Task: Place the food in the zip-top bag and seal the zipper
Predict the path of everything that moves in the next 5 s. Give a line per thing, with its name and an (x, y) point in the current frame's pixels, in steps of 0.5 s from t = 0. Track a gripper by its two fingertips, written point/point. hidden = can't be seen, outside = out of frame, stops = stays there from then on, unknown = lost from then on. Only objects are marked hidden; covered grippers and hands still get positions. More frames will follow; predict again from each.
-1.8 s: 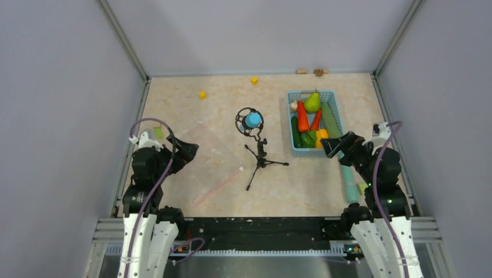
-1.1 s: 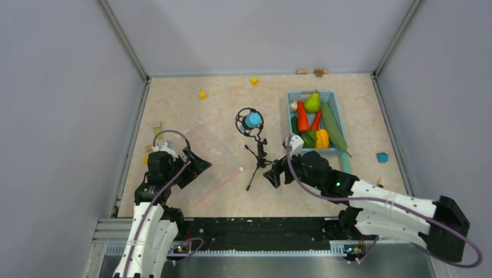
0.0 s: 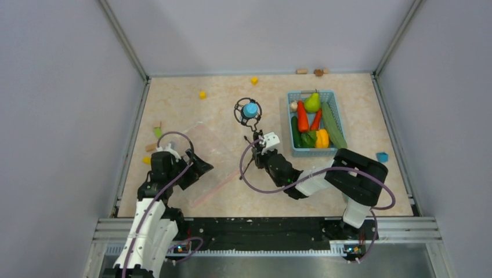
blue microphone on black tripod: (253, 131) (246, 115) (244, 100) stops
clear zip-top bag: (198, 164) (194, 160) (188, 158) (187, 157) (187, 157) (187, 157) (188, 157) (194, 156) (202, 157) (211, 160) (221, 163)
robot's left gripper: (198, 178)/(212, 166) (200, 182)/(213, 170) (203, 181)/(216, 169) (200, 180)/(214, 168) (202, 176)/(220, 167) (199, 169)/(217, 164) (209, 169)/(212, 168) (216, 164)/(216, 164) (224, 169)/(224, 169) (243, 176)/(243, 176) (243, 173)/(243, 173)
robot's right gripper: (253, 148)/(257, 146) (246, 131)/(249, 130) (243, 114)/(247, 114) (240, 118)/(249, 116) (242, 129)/(261, 123) (265, 137)/(286, 132) (283, 141)/(305, 138) (285, 143)/(307, 140) (273, 154)/(289, 146) (249, 166)/(264, 160) (248, 163)/(263, 162)

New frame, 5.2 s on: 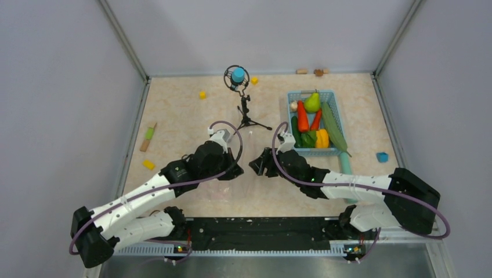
clear zip-top bag: (224, 164) (232, 160) (234, 167) (225, 152) (220, 151) (220, 150) (222, 150) (225, 150) (228, 151) (230, 154) (235, 159)
orange carrot with green leaves: (304, 123) (304, 123) (304, 123) (304, 123) (304, 123) (304, 123) (304, 124) (305, 124) (313, 117) (289, 150) (279, 170)
robot's left gripper: (242, 171)/(242, 171) (221, 159)/(221, 159) (222, 166)/(222, 166) (227, 154)/(227, 154) (220, 154)/(220, 154) (223, 152)/(223, 152) (228, 151)/(228, 151) (231, 152)/(231, 152) (234, 154)/(234, 154) (237, 157)/(237, 157) (241, 159)/(241, 159)
robot's right gripper: (250, 163)/(261, 162) (263, 166)/(263, 166) (267, 170)/(267, 170) (264, 161)/(283, 157) (296, 133)/(316, 138) (295, 121)/(311, 123) (297, 126)/(308, 126) (301, 124)/(310, 124) (309, 116)/(318, 117) (285, 146)/(291, 145) (271, 182)/(276, 181)

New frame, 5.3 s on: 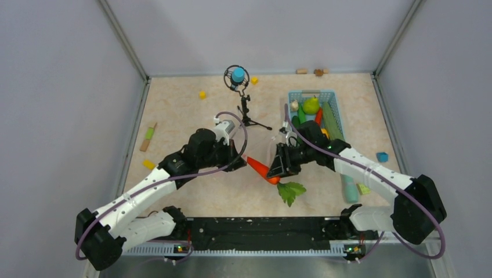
clear zip-top bag: (238, 164) (235, 166) (236, 163) (239, 152) (241, 141) (238, 145) (235, 149) (232, 153) stops
orange carrot with green leaves: (275, 180) (266, 165) (263, 161) (261, 157) (259, 151) (248, 153) (237, 155) (228, 157) stops
robot's left gripper: (246, 163)/(246, 163) (251, 169)/(251, 169) (254, 170)/(254, 170) (257, 174)/(257, 174) (258, 175)/(258, 175) (255, 168)/(255, 168) (249, 163)/(249, 163) (243, 159)/(243, 159) stops
robot's right gripper: (267, 177)/(272, 178) (258, 160)/(264, 162) (256, 156)/(262, 159) (254, 152)/(260, 155) (253, 146)/(259, 150) (248, 147)/(257, 152) (244, 146)/(260, 153) (263, 149)/(282, 150) (294, 138)/(318, 142) (306, 113)/(328, 115) (303, 104)/(321, 105)

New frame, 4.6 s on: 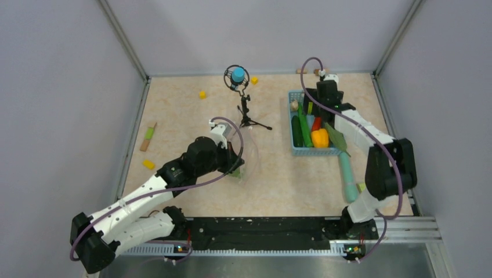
clear zip-top bag: (234, 154) (234, 154) (234, 155) (234, 155) (234, 155) (232, 155) (236, 166) (243, 172) stops
orange carrot with green leaves: (228, 157) (228, 158) (228, 159) (228, 159) (228, 159) (227, 159) (227, 167) (236, 175) (231, 174) (231, 177) (232, 179)
green pear: (311, 105) (311, 105) (311, 105) (311, 106) (311, 109) (294, 126) (277, 156) (290, 163) (280, 166) (273, 166) (270, 169)
robot's left gripper: (243, 161)/(243, 161) (244, 163)/(244, 163) (244, 164)/(244, 164) (244, 164)/(244, 164) (244, 163)/(244, 163) (242, 163)/(242, 163) (252, 175)/(252, 175) (268, 177)/(268, 177) (259, 178)/(259, 178) stops
robot's right gripper: (306, 109)/(327, 111) (303, 104)/(321, 106) (304, 103)/(319, 105) (307, 103)/(319, 104) (310, 104)/(323, 106) (286, 124)/(296, 123) (277, 157)/(281, 151) (290, 162)/(296, 158) (279, 164)/(283, 161) (271, 163)/(276, 161) (267, 167)/(275, 165)

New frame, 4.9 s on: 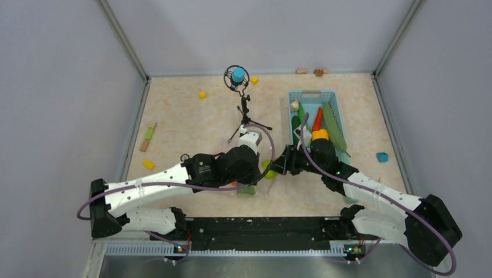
clear zip-top bag: (241, 171) (241, 172) (240, 175) (235, 174) (233, 172) (233, 172) (235, 170) (243, 161) (249, 157) (249, 154) (245, 154)
orange carrot with green leaves: (231, 178) (232, 181) (233, 185) (228, 185) (226, 184) (226, 184) (227, 183) (242, 175) (251, 173) (250, 172) (246, 169)
green pear: (271, 169) (265, 166) hidden hidden hidden hidden hidden (250, 149) (250, 151) (247, 148) (245, 147)
robot's left gripper: (259, 174)/(259, 174) (262, 174)/(262, 174) (265, 173)/(265, 173) (255, 168)/(255, 168) (250, 164)/(250, 164) (252, 165)/(252, 165) (251, 166)/(251, 166) (230, 158)/(234, 159) (220, 153)/(243, 154) (226, 150)/(249, 150) (226, 148)/(228, 148)
robot's right gripper: (268, 166)/(276, 165) (264, 164)/(272, 162) (258, 161)/(268, 161) (252, 165)/(265, 161) (264, 155)/(280, 152) (266, 158)/(281, 158) (263, 161)/(263, 161) (260, 135)/(260, 135) (252, 144)/(252, 144) (253, 138)/(253, 138) (258, 138)/(258, 138)

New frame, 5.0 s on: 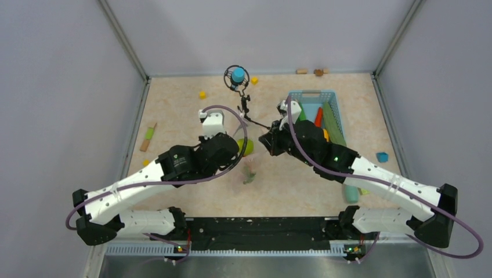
clear zip-top bag: (244, 154) (234, 153) (226, 153) (227, 154) (228, 154) stops
orange carrot with green leaves: (245, 169) (226, 165) (212, 163) stops
green pear: (244, 147) hidden hidden hidden hidden hidden hidden (216, 144) stops
long ridged green gourd: (334, 127) (334, 127) (334, 127) (334, 127) (334, 127) (334, 127) (333, 127) (332, 125) (331, 125) (330, 117) (330, 108)
robot's left gripper: (225, 148)/(226, 148) (212, 134)/(212, 134) (217, 138)/(217, 138) (222, 141)/(222, 141) (226, 143)/(226, 143) (228, 144)/(229, 144) (231, 145)/(231, 145) (232, 146)/(232, 146) stops
robot's right gripper: (260, 137)/(260, 137) (258, 139)/(258, 139) (257, 151)/(272, 145) (298, 148)/(321, 150) (328, 152)/(348, 162) (327, 148)/(346, 159) (330, 142)/(347, 152) (331, 141)/(344, 148) (337, 146)/(337, 146) (339, 137)/(339, 137) (344, 125)/(345, 125)

